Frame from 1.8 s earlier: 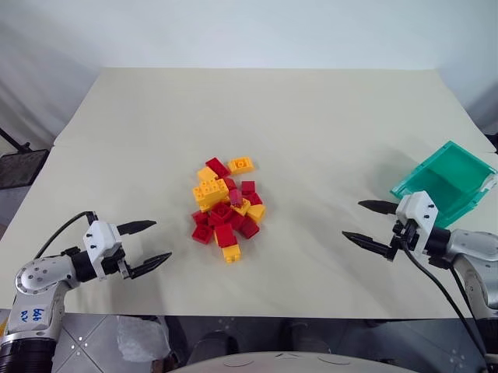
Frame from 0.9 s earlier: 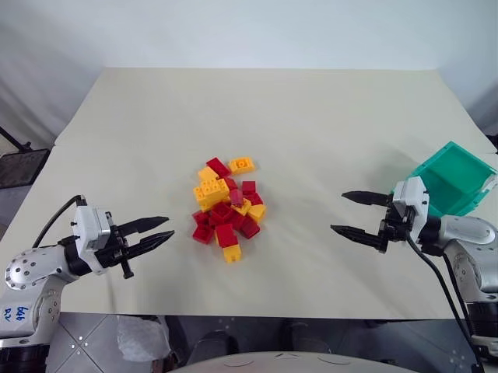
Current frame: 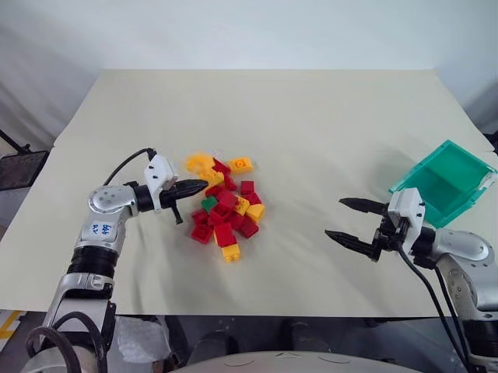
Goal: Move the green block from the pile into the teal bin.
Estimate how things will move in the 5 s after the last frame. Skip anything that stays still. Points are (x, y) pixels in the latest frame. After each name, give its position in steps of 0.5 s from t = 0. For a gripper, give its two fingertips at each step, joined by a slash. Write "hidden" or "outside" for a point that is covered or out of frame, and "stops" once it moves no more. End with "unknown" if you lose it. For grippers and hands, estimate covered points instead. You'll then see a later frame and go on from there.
yellow rectangular block: (199, 163) (191, 143) (190, 144) stops
yellow stepped block: (212, 181) (211, 186) (216, 185) (212, 184) (206, 183) (207, 183) (208, 183) (207, 183) (207, 184) (205, 187) (198, 186)
small yellow block: (240, 205) (242, 204) (248, 193) (247, 188) (245, 188) (247, 188) (247, 188) (246, 188) (248, 188) stops
glossy red block: (224, 233) (224, 232) (225, 232) (223, 233) (221, 234) (222, 234) (222, 234) (221, 234) (223, 235) (224, 240) (219, 242)
small red block: (229, 200) (229, 198) (235, 186) (235, 181) (232, 181) (233, 181) (234, 181) (233, 181) (235, 181) (236, 180) (239, 178)
left gripper: (208, 182)/(208, 184) (230, 212)/(230, 214) (223, 195)/(223, 197) (216, 187)/(216, 189) (178, 196)/(186, 212) (154, 201)/(168, 230) (174, 193)/(189, 223) (204, 186)/(217, 212) (204, 193)/(216, 218) (207, 200)/(221, 221) (214, 193)/(230, 210)
right gripper: (338, 200)/(324, 232) (342, 194)/(326, 225) (343, 193)/(327, 222) (343, 191)/(326, 221) (339, 191)/(326, 222) (332, 190)/(323, 223) (326, 194)/(318, 227) (325, 200)/(314, 232) stops

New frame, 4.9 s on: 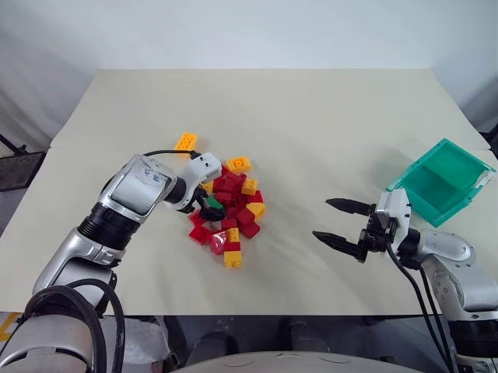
green block: (213, 204) (236, 181) (267, 171) (312, 203) (319, 219) (318, 220) (317, 220) (315, 219) (315, 219) (364, 202) (446, 174)
yellow stepped block: (203, 186) (178, 188) (159, 191) (160, 195) (159, 195) (157, 196) (157, 197) (154, 198) stops
small red block: (235, 180) (253, 173) (267, 168) hidden (274, 168) (273, 168) (271, 169) stops
left gripper: (209, 198)/(225, 215) (232, 173)/(249, 189) (265, 159)/(281, 177) (314, 191)/(324, 216) (310, 198)/(314, 228) (258, 194)/(258, 230) (213, 209)/(210, 249) (216, 210)/(217, 253) (218, 209)/(223, 252) (236, 198)/(242, 241) (264, 182)/(270, 224)
right gripper: (325, 201)/(312, 232) (333, 200)/(320, 231) (348, 199)/(334, 230) (377, 201)/(357, 230) (378, 199)/(358, 230) (383, 194)/(365, 227) (399, 197)/(382, 231) (353, 201)/(347, 235) (312, 206)/(314, 235) (357, 192)/(352, 214) (444, 166)/(427, 181)

